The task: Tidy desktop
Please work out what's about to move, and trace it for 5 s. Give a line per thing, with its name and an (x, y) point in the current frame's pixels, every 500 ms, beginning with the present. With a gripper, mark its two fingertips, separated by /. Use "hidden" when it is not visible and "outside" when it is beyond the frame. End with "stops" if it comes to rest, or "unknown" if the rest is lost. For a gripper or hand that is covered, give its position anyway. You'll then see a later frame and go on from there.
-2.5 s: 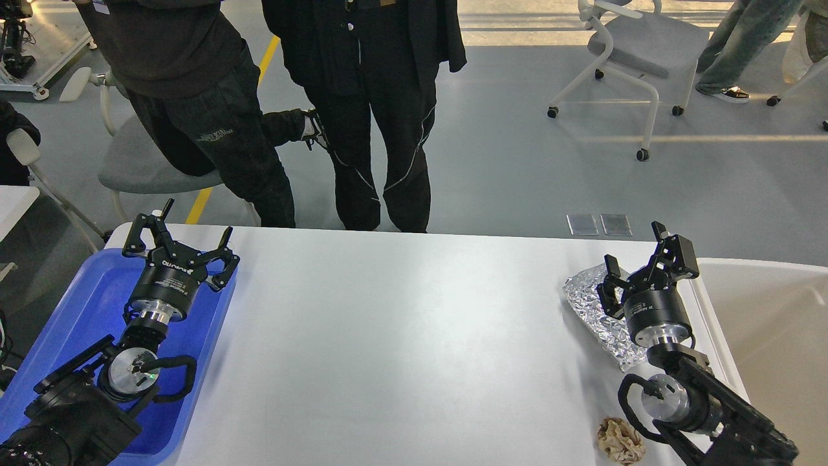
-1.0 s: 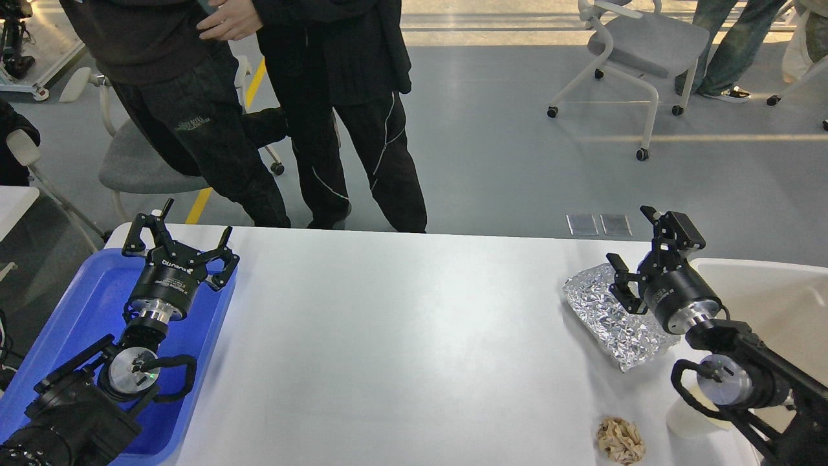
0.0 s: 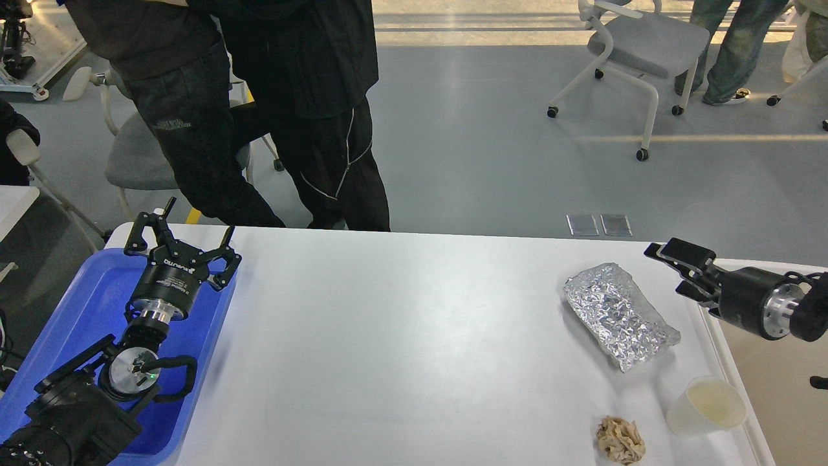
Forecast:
white paper cup: (705, 408) (705, 408) (705, 408) (705, 408) (704, 407) (696, 394) (707, 370) (739, 314) (772, 267) (801, 255) (827, 255)
robot's right gripper: (655, 240)/(685, 271) (673, 285)/(719, 297) (683, 344)/(730, 348) (706, 375)/(756, 376) (708, 384)/(724, 385) (704, 380)/(704, 380) (714, 360)/(714, 360) (752, 289)/(752, 289) (774, 251)/(774, 251) (817, 239)/(817, 239) outside

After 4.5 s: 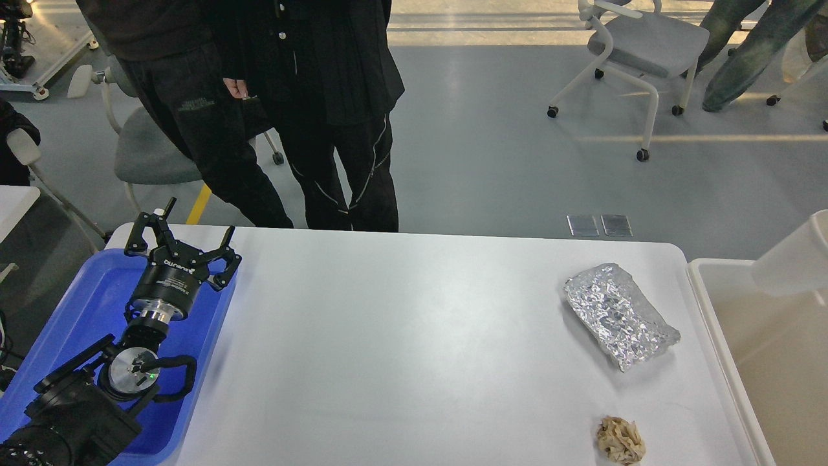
white paper cup: (802, 255) (827, 255) hidden (827, 299) (827, 343) (827, 361) hidden hidden hidden hidden hidden
robot's right gripper: (819, 238)/(819, 238) outside outside outside outside outside outside outside outside outside/(817, 201) (771, 194)/(714, 226)

